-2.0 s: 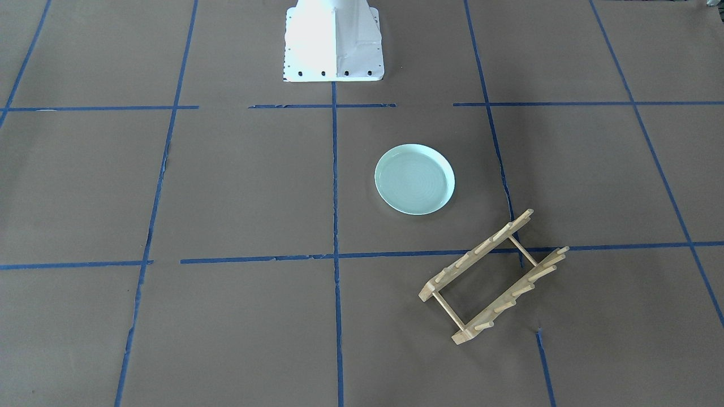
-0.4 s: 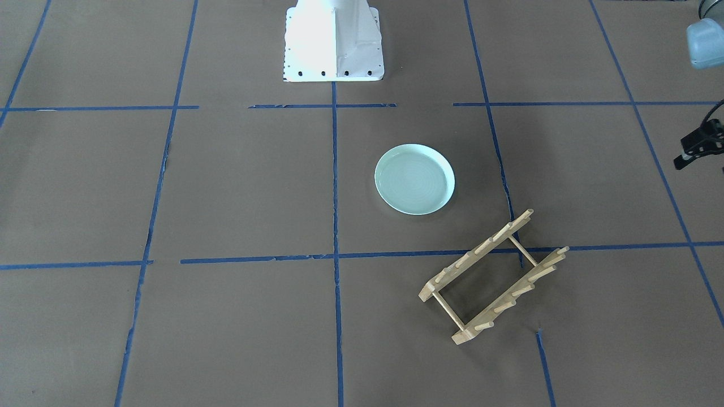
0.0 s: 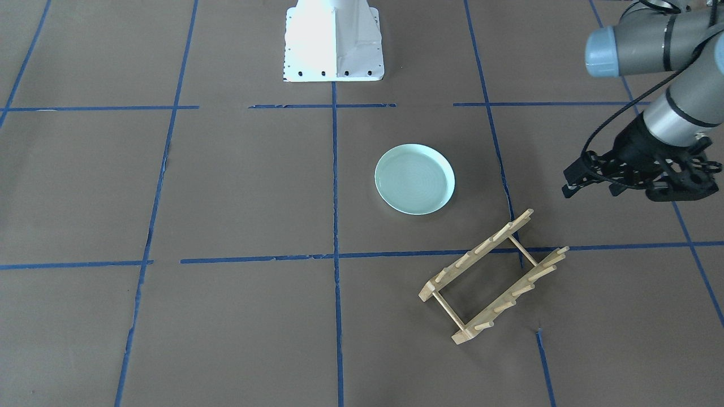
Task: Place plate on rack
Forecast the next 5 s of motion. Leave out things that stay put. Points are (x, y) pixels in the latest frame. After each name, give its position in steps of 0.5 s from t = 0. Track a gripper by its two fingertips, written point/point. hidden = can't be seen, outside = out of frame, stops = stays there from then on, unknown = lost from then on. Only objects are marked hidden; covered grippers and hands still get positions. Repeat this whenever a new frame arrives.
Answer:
light green plate: (414, 179) (414, 179) (414, 179) (414, 179) (414, 179) (415, 179) (419, 179) (417, 180) (409, 182) (441, 206) (482, 235)
robot's left gripper: (614, 193)/(570, 194) (488, 190)/(446, 200) (418, 194)/(379, 209) (398, 190)/(368, 202) (389, 190)/(372, 196) (384, 191)/(379, 194) (387, 192)/(382, 194) (384, 193)/(384, 194) (371, 178)/(370, 178) (401, 172)/(400, 172) (481, 205)/(481, 205)

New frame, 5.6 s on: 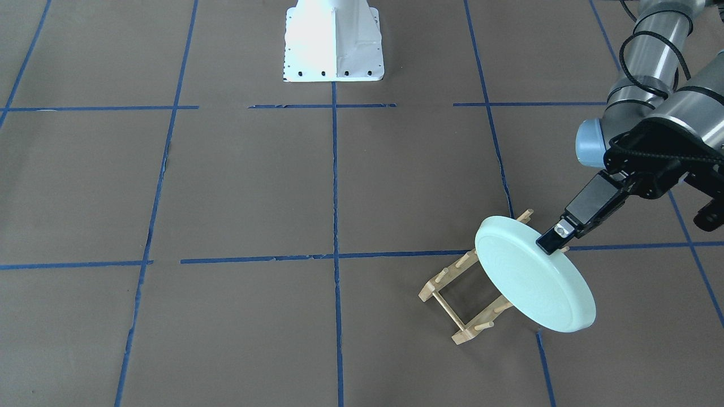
light green plate: (535, 274) (519, 280) (501, 282) (495, 283) (485, 287) (477, 289) stops
robot's left gripper: (541, 250)/(541, 249) (521, 261)/(521, 261) (503, 262)/(503, 262) (494, 268)/(494, 267) (498, 275)/(494, 273) (520, 252)/(503, 255) (608, 218)/(571, 219) outside/(708, 180) outside outside outside

